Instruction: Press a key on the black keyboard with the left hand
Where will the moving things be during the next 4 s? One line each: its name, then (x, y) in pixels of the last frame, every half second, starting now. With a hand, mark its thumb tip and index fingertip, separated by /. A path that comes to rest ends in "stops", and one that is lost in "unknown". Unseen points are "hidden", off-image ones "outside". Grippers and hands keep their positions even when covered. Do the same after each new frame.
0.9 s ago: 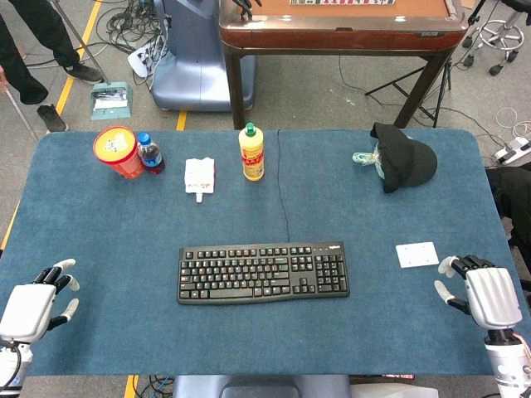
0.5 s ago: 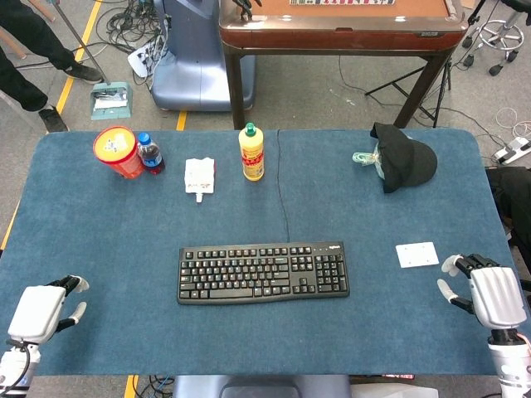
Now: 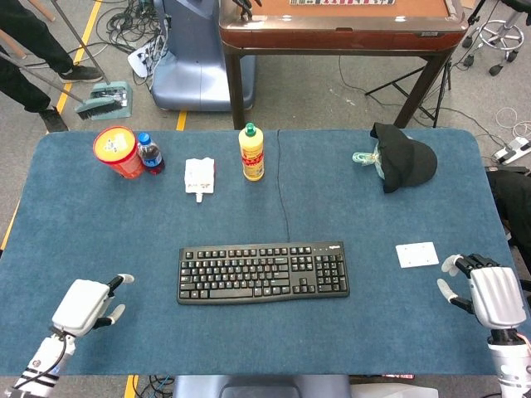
left white robot hand: (124, 306)/(133, 279) (166, 309)/(186, 278) (178, 308)/(199, 278) (183, 305)/(202, 276) (179, 306)/(199, 278) (178, 308)/(197, 280) (179, 305)/(198, 277) (153, 298)/(168, 265) (100, 313)/(109, 285)

